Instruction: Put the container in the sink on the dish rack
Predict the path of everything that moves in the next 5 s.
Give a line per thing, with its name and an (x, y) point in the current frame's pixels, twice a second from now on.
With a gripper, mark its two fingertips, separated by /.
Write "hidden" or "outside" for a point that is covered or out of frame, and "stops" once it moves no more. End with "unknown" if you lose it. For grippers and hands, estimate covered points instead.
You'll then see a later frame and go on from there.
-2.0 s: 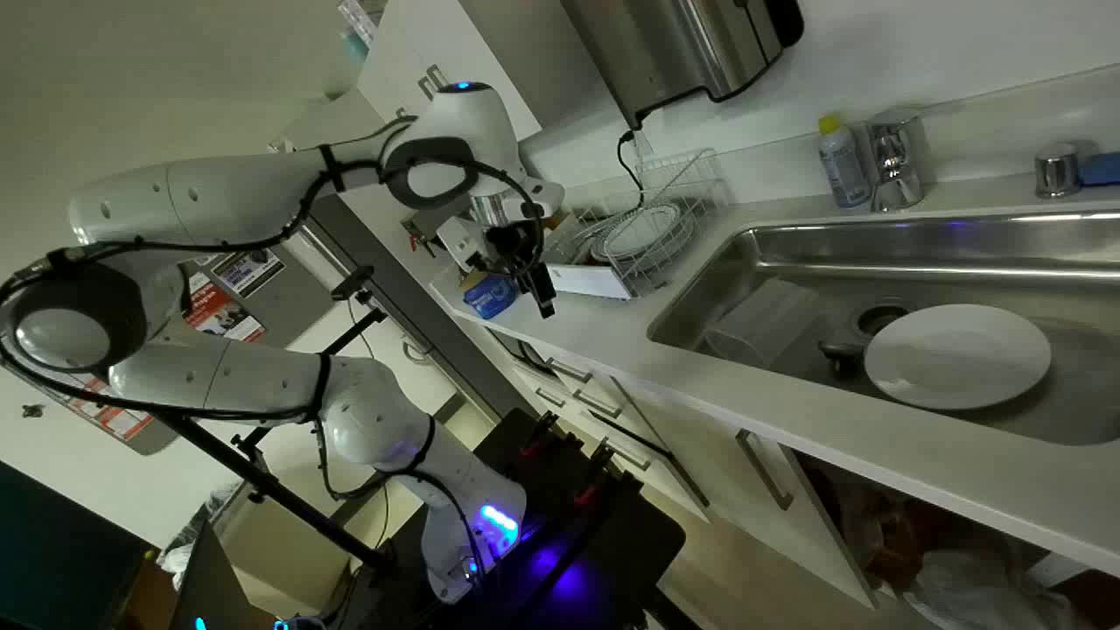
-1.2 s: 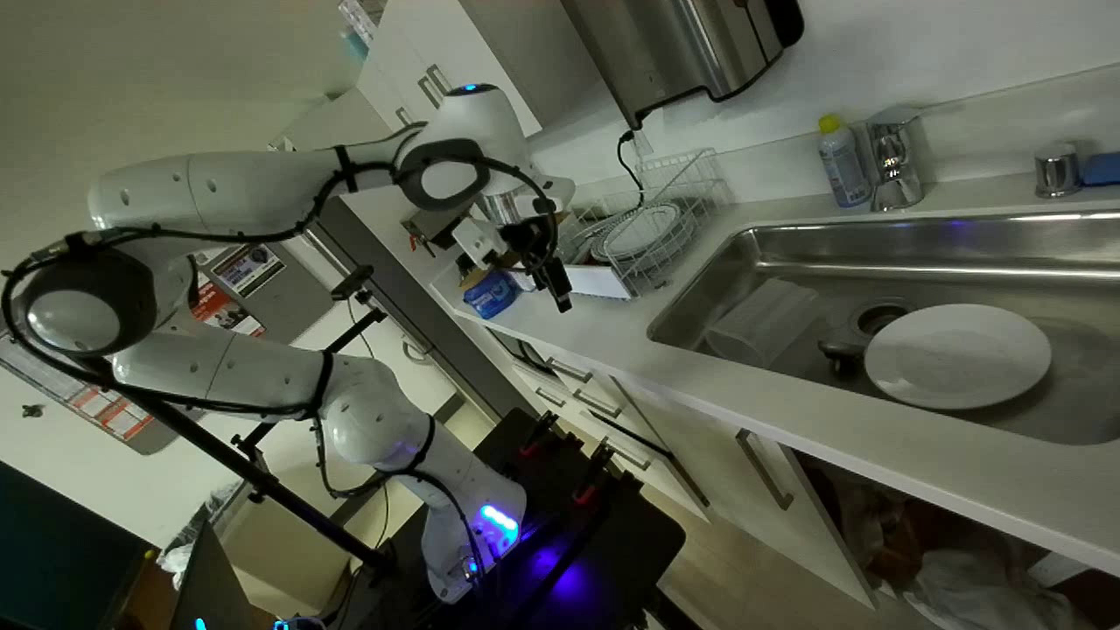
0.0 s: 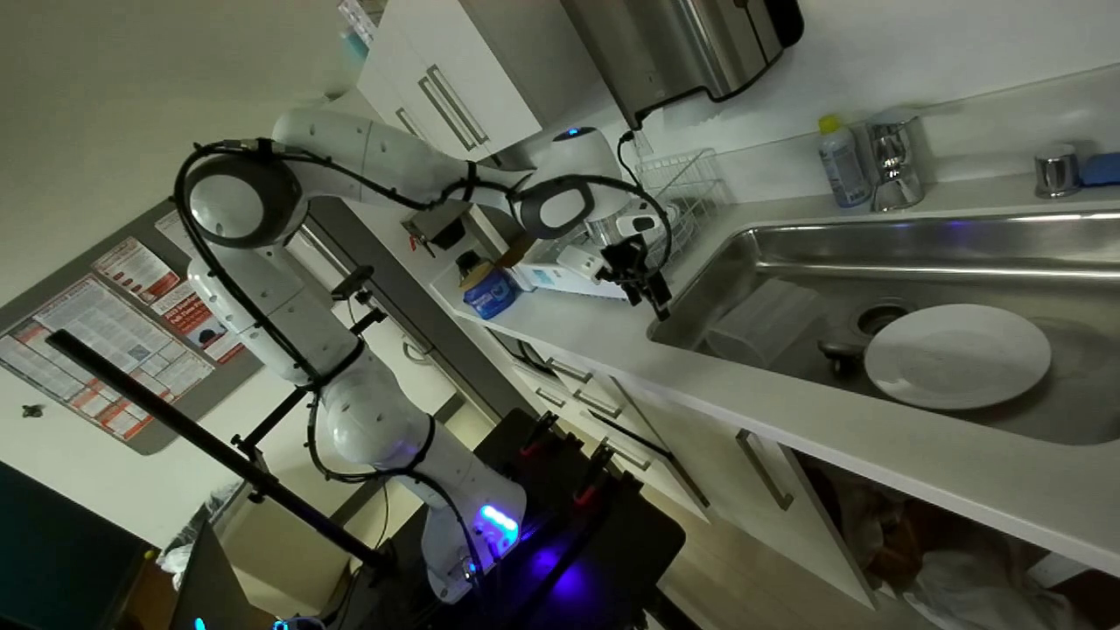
clear plastic container: (763, 324) (763, 324) (763, 324) (764, 323) (768, 320) (789, 303) stops
gripper: (666, 316)/(639, 303) (687, 323)/(661, 309) (705, 337)/(690, 329) (709, 344)/(708, 344) (732, 343)/(732, 343) (748, 327)/(748, 327) (733, 332)/(733, 332) (739, 326)/(732, 329) (763, 311)/(733, 324) (761, 308)/(723, 328) (760, 282)/(730, 313)

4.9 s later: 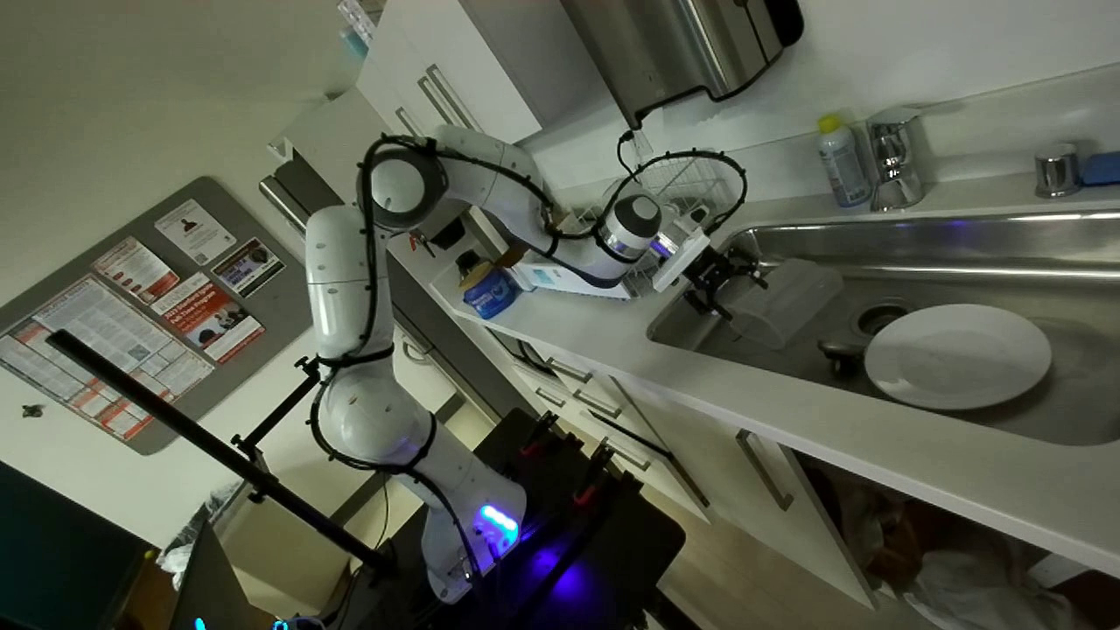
clear plastic container: (786, 303) (786, 303) (786, 303) (786, 303) (786, 303) (786, 303) (789, 299) (793, 296) (791, 289) (781, 277) (771, 264)
gripper: (765, 287)/(732, 316) (752, 282)/(727, 316) (753, 285)/(734, 321) (750, 288)/(735, 324) (750, 285)/(739, 322) (750, 287)/(741, 324) (752, 275)/(748, 313) (762, 279)/(758, 311) (767, 288)/(766, 298) (767, 267)/(767, 271) (749, 252)/(749, 256)

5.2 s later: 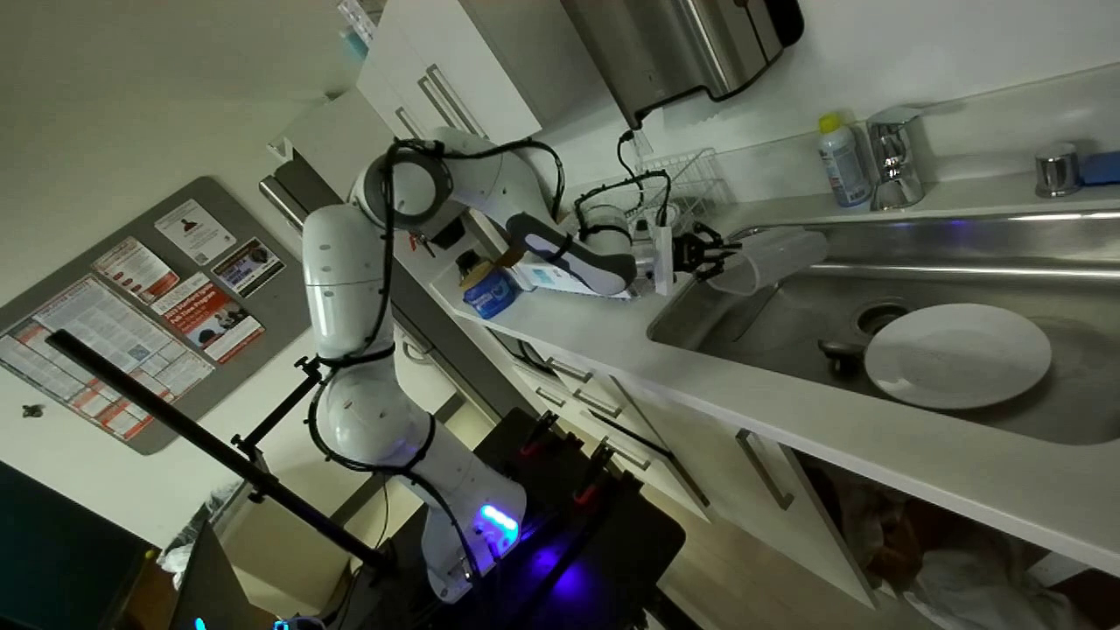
clear plastic container: (767, 259) (737, 235) (686, 212) (657, 202) (630, 194) (617, 195) (604, 196) (625, 206) (640, 215) stops
gripper: (739, 247)/(739, 251) (704, 225)/(705, 228) (662, 202)/(663, 205) (627, 192)/(629, 196) (604, 192)/(605, 195) (585, 194)/(586, 196) (583, 194)/(585, 196) (606, 202)/(606, 205) (621, 212)/(622, 215) (617, 207)/(619, 224) (589, 203)/(599, 231)

